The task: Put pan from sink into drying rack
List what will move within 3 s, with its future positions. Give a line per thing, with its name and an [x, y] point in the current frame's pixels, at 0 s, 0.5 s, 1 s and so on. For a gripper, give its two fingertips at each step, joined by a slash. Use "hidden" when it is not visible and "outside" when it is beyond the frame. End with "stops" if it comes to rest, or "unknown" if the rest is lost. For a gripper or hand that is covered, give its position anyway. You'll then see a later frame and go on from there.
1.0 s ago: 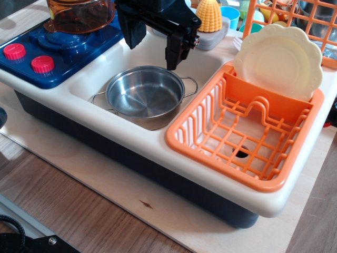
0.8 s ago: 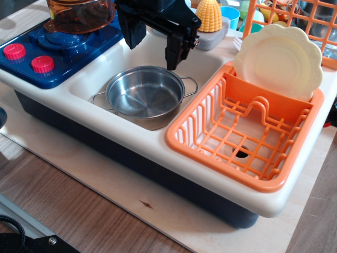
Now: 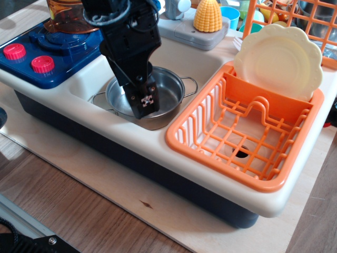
small silver pan with two handles: [145, 98] [145, 98] [145, 98] [144, 90] [141, 71] [190, 60] [254, 72]
black robot gripper: [128, 89]/[140, 118] [135, 98]/[140, 126] [146, 109]/[153, 133] [146, 115]/[149, 124] [148, 96]/[152, 103] [212, 89]/[219, 96] [287, 103]/[297, 112]

